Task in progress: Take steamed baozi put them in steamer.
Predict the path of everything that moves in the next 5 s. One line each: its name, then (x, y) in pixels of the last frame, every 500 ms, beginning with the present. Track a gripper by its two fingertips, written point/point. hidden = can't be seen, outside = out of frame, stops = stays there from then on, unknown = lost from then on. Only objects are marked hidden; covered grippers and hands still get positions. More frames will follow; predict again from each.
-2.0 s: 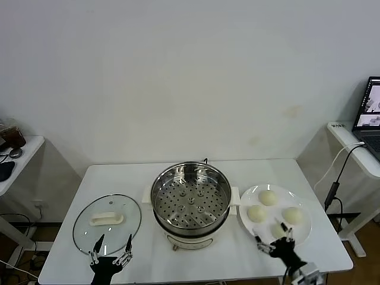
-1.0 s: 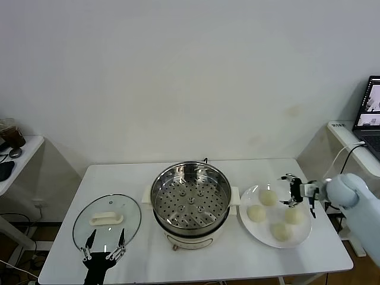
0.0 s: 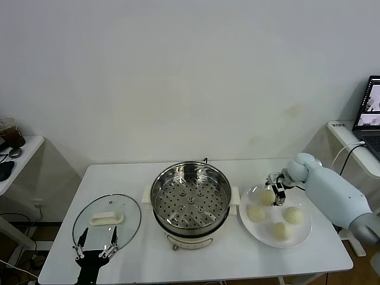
white baozi: (268, 198) (267, 196) (261, 179) (236, 157) (197, 170) (189, 179) stops
robot's left gripper: (86, 228)/(114, 227) (85, 227)/(113, 226) (85, 226)/(113, 224) (82, 219)/(110, 218) (73, 219)/(102, 217) (70, 219)/(100, 217) (70, 219)/(99, 216) (69, 214)/(99, 212) (69, 212)/(99, 211) (67, 215)/(97, 214) (64, 217)/(95, 215)
robot's right gripper: (265, 189)/(270, 206) (266, 191)/(270, 202) (262, 177)/(267, 188) (224, 147)/(232, 160) (187, 170)/(199, 179) (181, 178)/(196, 182) (177, 178)/(198, 182) (202, 154)/(220, 170) (254, 171)/(265, 192) (262, 192)/(270, 212) (256, 203)/(263, 223)

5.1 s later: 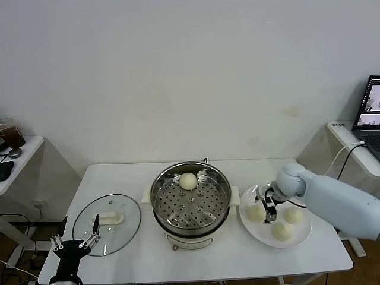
white baozi: (256, 214) (259, 204) (262, 194) (256, 187) (220, 189) (184, 190) (170, 194) (169, 198) stops
robot's left gripper: (64, 217)/(95, 215) (63, 217)/(94, 215) (63, 215)/(94, 213) (67, 210)/(97, 208) (67, 207)/(97, 206) (63, 207)/(94, 206) (63, 209)/(94, 207) (64, 208)/(94, 206) (68, 206)/(98, 205) (69, 210)/(98, 209) (67, 214)/(97, 213)
robot's right gripper: (255, 204)/(262, 224) (254, 207)/(258, 223) (259, 208)/(262, 219) (256, 171)/(259, 182) (207, 165)/(210, 177) (175, 182)/(177, 195) (170, 193)/(171, 206) (175, 184)/(179, 206) (227, 177)/(235, 200) (271, 200)/(280, 223) (282, 218)/(291, 240)

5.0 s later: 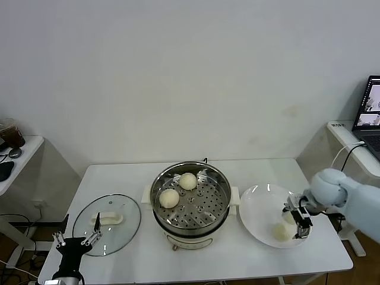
white baozi: (281, 232) (281, 232) (280, 231) (254, 216) (222, 198) (200, 193) (193, 208) (192, 211) stops
robot's left gripper: (67, 214)/(97, 213) (65, 214)/(95, 213) (64, 214)/(94, 213) (65, 212)/(96, 211) (68, 211)/(98, 210) (63, 212)/(94, 210) (60, 213)/(91, 211) (61, 213)/(91, 211) (59, 210)/(90, 208) (65, 207)/(96, 207) (67, 210)/(97, 209)
robot's right gripper: (282, 218)/(291, 240) (279, 221)/(286, 241) (279, 228)/(283, 239) (279, 207)/(283, 218) (231, 169)/(237, 180) (187, 194)/(198, 201) (182, 210)/(197, 212) (181, 212)/(202, 214) (190, 188)/(214, 195) (246, 173)/(260, 194) (289, 196)/(298, 217)

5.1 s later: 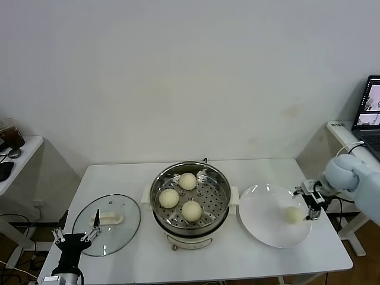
white baozi: (293, 216) (293, 216) (293, 215) (293, 212) (295, 208) (255, 172) (212, 176) (206, 187) (207, 192) stops
robot's left gripper: (66, 210)/(96, 210) (62, 211)/(92, 210) (60, 211)/(91, 210) (60, 211)/(91, 210) (61, 209)/(93, 208) (65, 203)/(96, 203) (62, 203)/(93, 202) (59, 203)/(90, 202) stops
robot's right gripper: (293, 199)/(302, 221) (296, 205)/(304, 226) (290, 208)/(296, 224) (290, 211)/(295, 223) (293, 203)/(297, 215) (254, 168)/(258, 182) (211, 171)/(214, 185) (208, 183)/(210, 196) (207, 183)/(210, 201) (203, 170)/(204, 193) (212, 146)/(201, 168)

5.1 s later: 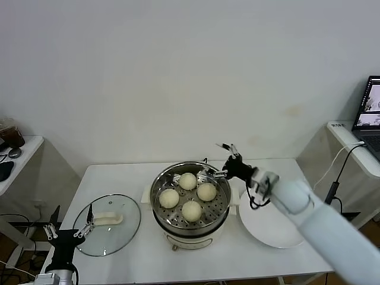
glass lid with white handle: (107, 224) (107, 224) (107, 224) (107, 224) (107, 224) (106, 224) (99, 220) (89, 212) (108, 199) (147, 190) (182, 188)
robot's left gripper: (57, 206)/(88, 204) (48, 203)/(81, 206) (70, 213)/(84, 226) (95, 213)/(99, 227) (101, 203)/(103, 216) (101, 202)/(102, 211) (100, 204)/(100, 205) (83, 194)/(83, 196) (88, 171)/(90, 173) (141, 163)/(142, 165) (175, 163)/(175, 165)
robot's right gripper: (217, 143)/(203, 164) (276, 166)/(251, 175) (315, 207)/(288, 207) (317, 224)/(291, 223) (312, 228)/(286, 227) (309, 229)/(283, 227) (306, 227)/(280, 226) (298, 224)/(272, 225) (292, 224)/(267, 227) (286, 225)/(261, 229) (285, 226)/(261, 231)

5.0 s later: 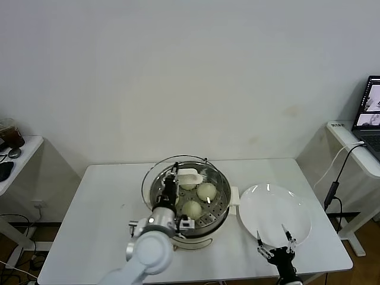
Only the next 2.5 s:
glass lid with white handle: (182, 188) (189, 194) stops
robot's left gripper: (175, 163)/(175, 165) (186, 171)/(186, 173) (186, 170)/(186, 172) (186, 170)/(186, 173) (182, 169)/(187, 183) (147, 189)/(174, 203)
robot's right gripper: (285, 226)/(261, 231) (284, 226)/(260, 231) (283, 227)/(259, 232) (283, 228)/(259, 233) (282, 228)/(257, 233) (278, 229)/(254, 235)

